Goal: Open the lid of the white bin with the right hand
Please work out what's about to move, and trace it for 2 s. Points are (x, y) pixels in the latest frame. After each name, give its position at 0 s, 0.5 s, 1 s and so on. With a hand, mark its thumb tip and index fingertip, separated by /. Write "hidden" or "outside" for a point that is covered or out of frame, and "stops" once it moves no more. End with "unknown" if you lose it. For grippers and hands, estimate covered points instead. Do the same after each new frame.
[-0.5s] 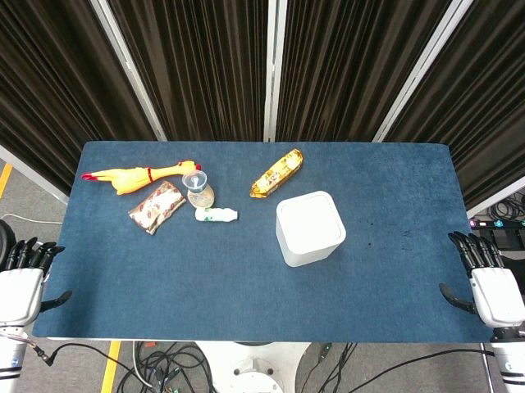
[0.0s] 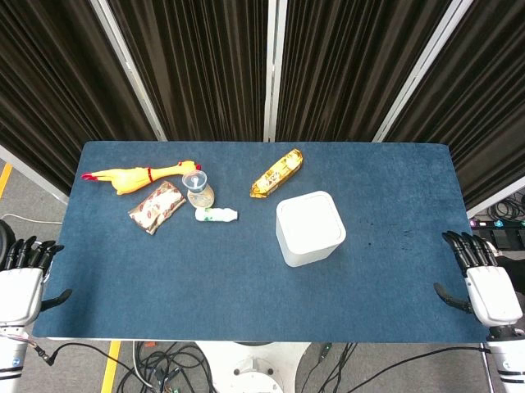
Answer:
right robot hand: (435, 284)/(443, 233) (378, 269)/(366, 236) (337, 262)/(321, 233) (332, 258)/(316, 226) (337, 253)/(322, 214)

